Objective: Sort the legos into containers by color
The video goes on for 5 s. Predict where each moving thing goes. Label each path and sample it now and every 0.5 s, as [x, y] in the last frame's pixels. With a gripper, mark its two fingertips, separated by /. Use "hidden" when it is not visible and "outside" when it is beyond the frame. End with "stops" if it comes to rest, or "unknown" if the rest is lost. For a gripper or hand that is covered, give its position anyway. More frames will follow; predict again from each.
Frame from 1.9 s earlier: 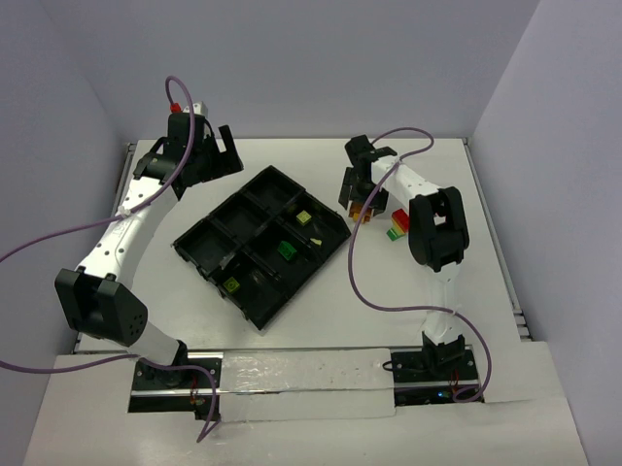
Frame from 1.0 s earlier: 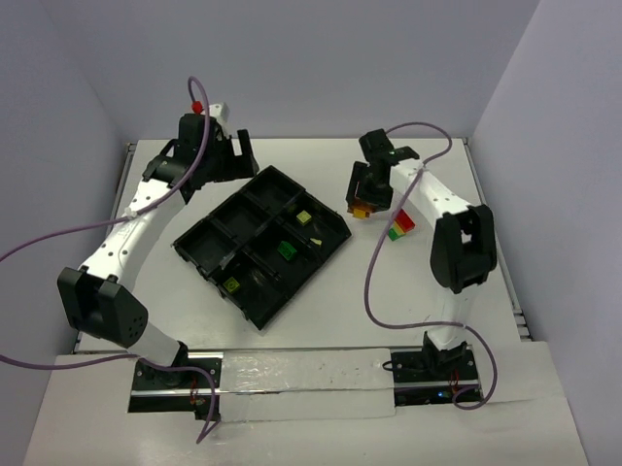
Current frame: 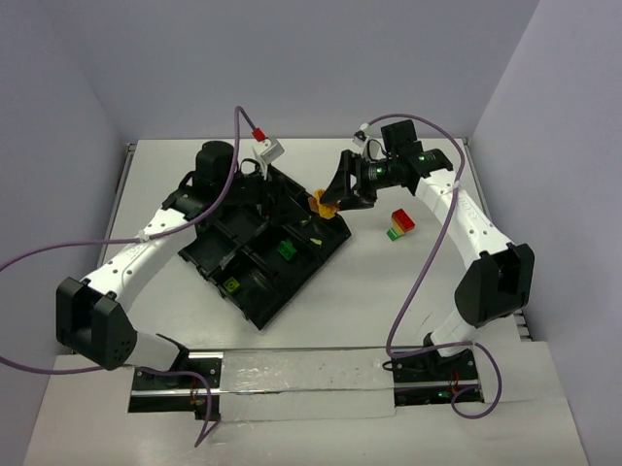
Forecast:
brown flat lego plate: [329, 203] [327, 204] [335, 200] [339, 199] [339, 199] [338, 198] [338, 198] [337, 197] [335, 190] [322, 183] [291, 179]
yellow rectangular lego brick: [323, 204] [318, 204] [327, 200] [331, 198] [331, 198] [330, 197] [330, 198] [328, 199] [302, 189] [236, 151] [223, 144]
brown flat lego plate: [317, 206] [313, 205] [321, 202] [324, 201] [323, 200] [323, 200] [323, 201] [320, 202] [294, 192] [229, 155] [216, 149]
robot's left gripper: [297, 198]/[309, 214] [292, 191]/[307, 206] [313, 197]/[321, 193] [314, 201]/[321, 193] [309, 195]/[319, 189] [312, 200]/[321, 195] [317, 200]/[325, 196] [323, 199]/[323, 199] [297, 192]/[297, 192] [223, 151]/[223, 151] [216, 146]/[216, 146]
robot's right gripper: [322, 201]/[336, 207] [318, 200]/[331, 209] [323, 197]/[339, 205] [328, 196]/[345, 202] [327, 195]/[344, 202] [327, 196]/[344, 202] [326, 196]/[343, 202] [326, 197]/[343, 203] [332, 184]/[351, 189] [305, 186]/[326, 189] [277, 178]/[297, 180]

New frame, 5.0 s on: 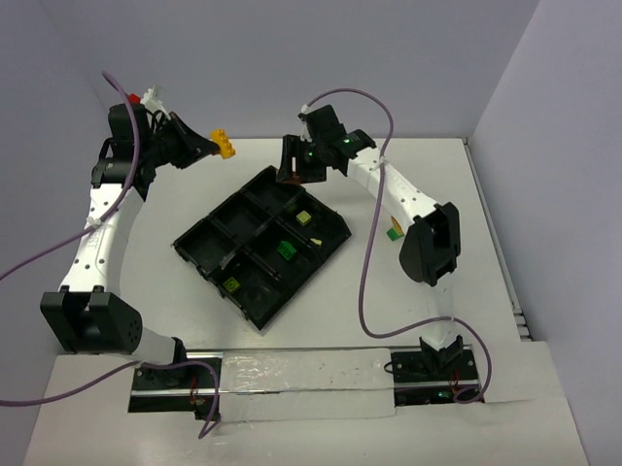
brown flat lego plate: [291, 179] [280, 180] [277, 184] [271, 196] [268, 202] stops
yellow rectangular lego brick: [223, 144] [228, 141] [229, 146] [231, 148] [237, 151] [250, 160] [263, 168] [264, 170] [264, 171] [291, 160] [299, 164]
brown flat lego plate: [216, 149] [220, 146] [221, 150] [223, 152] [230, 156] [243, 163] [255, 171] [256, 172] [257, 173] [254, 172] [266, 166]
robot's left gripper: [216, 146]/[216, 146] [220, 143]/[220, 143] [222, 149]/[222, 149] [223, 149]/[223, 149] [230, 153]/[230, 153] [244, 163]/[244, 163] [254, 166]/[254, 166] [256, 167]/[256, 167] [256, 168]/[256, 168] [252, 170]/[252, 170] [263, 161]/[263, 161]
robot's right gripper: [278, 180]/[299, 181] [268, 181]/[288, 182] [266, 181]/[286, 182] [263, 180]/[286, 182] [267, 180]/[289, 181] [275, 138]/[292, 137] [253, 156]/[273, 157] [255, 158]/[269, 159] [255, 161]/[264, 161] [278, 155]/[288, 157] [292, 152]/[302, 154]

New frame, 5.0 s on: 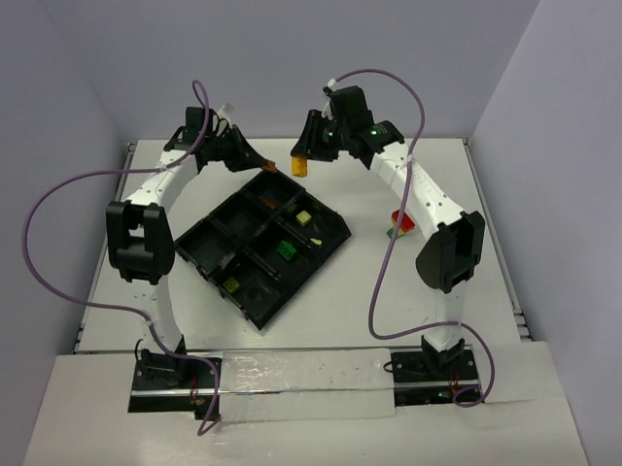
yellow rectangular lego brick: [299, 165] [300, 168] [279, 184] [250, 202] [238, 211] [234, 221] stops
brown flat lego plate: [267, 166] [274, 196] stops
robot's left gripper: [266, 163]/[266, 163] [261, 184]/[281, 171] [196, 172]/[219, 154] [183, 185]/[206, 165] [184, 187]/[207, 167] [184, 187]/[207, 167] [186, 184]/[211, 166] [196, 185]/[222, 169] [197, 185]/[223, 170] stops
robot's right gripper: [293, 153]/[303, 156] [297, 153]/[307, 155] [267, 180]/[278, 180] [240, 194]/[250, 194] [221, 192]/[243, 192] [248, 172]/[272, 172] [390, 178]/[415, 189] [393, 192]/[421, 202] [388, 195]/[416, 205] [384, 207]/[411, 217] [374, 213]/[399, 221]

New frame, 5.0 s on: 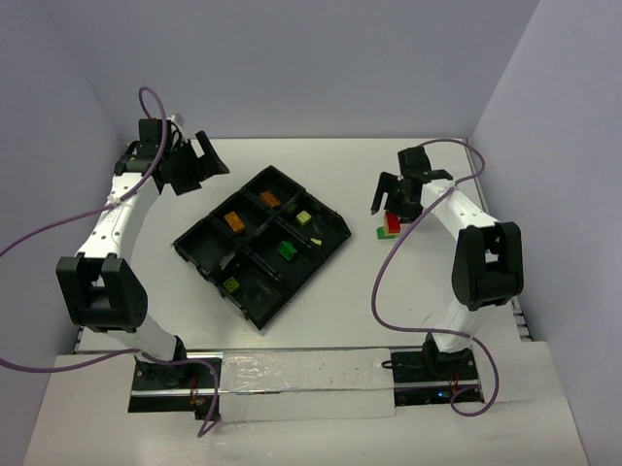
green lego brick: [385, 233] [381, 233] [382, 233] [373, 217] [350, 183] [340, 182] [331, 179] stops
lime square lego brick: [388, 229] [384, 229] [385, 230] [377, 216] [357, 182] [347, 179] [338, 176] stops
yellow curved lego brick: [390, 225] [386, 226] [387, 227] [380, 213] [363, 179] [354, 176] [345, 173] stops
red curved lego brick: [393, 221] [389, 223] [390, 224] [383, 210] [368, 177] [361, 174] [353, 172] stops
robot's left gripper: [202, 185]/[228, 170] [206, 187]/[232, 173] [207, 182]/[233, 169] [209, 183]/[235, 169] [269, 177]/[288, 171] [304, 179]/[315, 170] [317, 187]/[326, 177] [324, 179]/[330, 171] [330, 181]/[333, 177] stops
robot's right gripper: [374, 213]/[399, 221] [381, 218]/[397, 222] [383, 222]/[397, 225] [383, 214]/[393, 217] [362, 178]/[372, 181] [354, 175]/[363, 179] [347, 172]/[356, 176] [346, 173]/[354, 177] [344, 173]/[353, 177] [345, 173]/[353, 176] [350, 173]/[358, 177]

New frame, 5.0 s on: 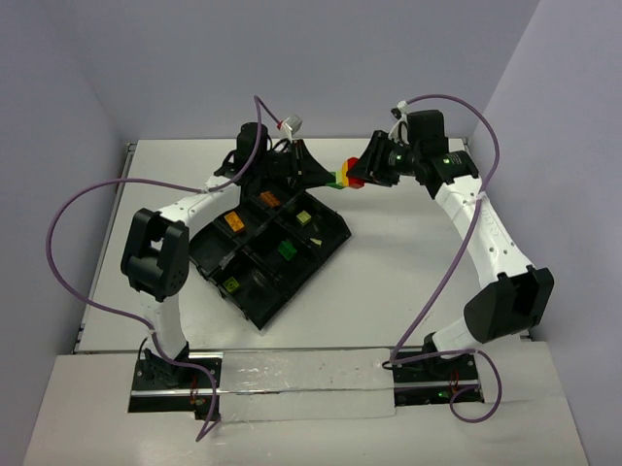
green lego brick: [334, 181] [329, 186] [293, 207] [274, 246] [279, 263] stops
lime square lego brick: [340, 177] [351, 170] [356, 168] [357, 167] [353, 171] [342, 184] [335, 196] [330, 200] [328, 202] [328, 202] [323, 214]
yellow curved lego brick: [347, 174] [357, 167] [362, 165] [363, 165] [359, 169] [348, 180] [342, 192] [337, 197] [334, 200] [334, 199] [354, 186]
red curved lego brick: [355, 173] [365, 166] [370, 163] [371, 164] [367, 168] [356, 178] [351, 190] [346, 193] [343, 197] [343, 196] [361, 184]
robot's left gripper: [333, 181]/[334, 179] [328, 184]/[329, 182] [287, 205]/[291, 203] [271, 241]/[275, 240] [262, 242]/[286, 235] [287, 190]/[307, 195] [301, 188]/[318, 207] [320, 189]/[334, 214] [325, 196]/[335, 217] [330, 202]/[333, 212] [323, 212]/[327, 221]
robot's right gripper: [350, 173]/[359, 177] [361, 165]/[370, 169] [365, 164]/[375, 168] [365, 164]/[374, 168] [364, 167]/[373, 171] [349, 179]/[356, 183] [346, 189]/[353, 194] [342, 192]/[349, 197] [336, 199]/[343, 203] [337, 197]/[344, 201] [356, 184]/[362, 189]

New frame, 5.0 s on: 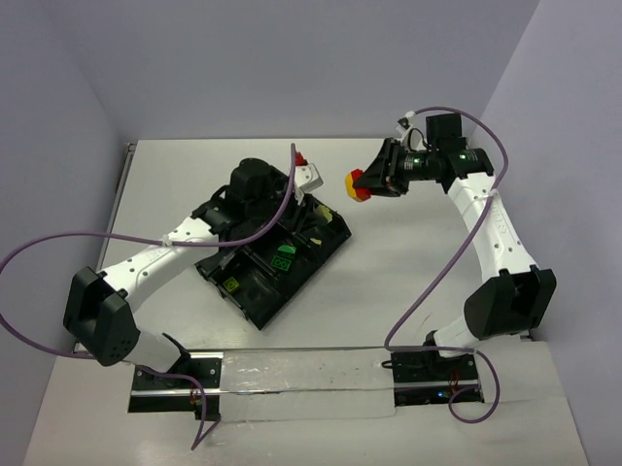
lime square lego brick: [324, 214] [321, 223] [318, 226] [318, 232] stops
yellow curved lego brick: [353, 186] [367, 181] [372, 180] [372, 182] [359, 187] [346, 179] [335, 179] [332, 181] [328, 181] [324, 181] [303, 178]
red curved lego brick: [361, 184] [374, 180] [379, 179] [379, 181] [368, 186] [355, 177] [343, 177] [340, 178] [342, 176] [343, 174] [352, 162]
robot's left gripper: [323, 211]/[328, 220] [329, 204]/[335, 209] [316, 215]/[324, 219] [304, 214]/[328, 223] [301, 182]/[317, 191] [312, 176]/[312, 170] [329, 177]/[326, 170] [332, 174]/[331, 170] [333, 175]/[332, 173] [329, 178]/[327, 175] [311, 176]/[311, 174]
robot's right gripper: [353, 186]/[360, 191] [368, 179]/[377, 185] [374, 179]/[383, 185] [374, 181]/[383, 186] [362, 186]/[369, 190] [350, 179]/[355, 181] [338, 179]/[342, 180] [334, 180]/[338, 182] [334, 179]/[337, 181] [334, 180]/[337, 183] [342, 167]/[346, 170]

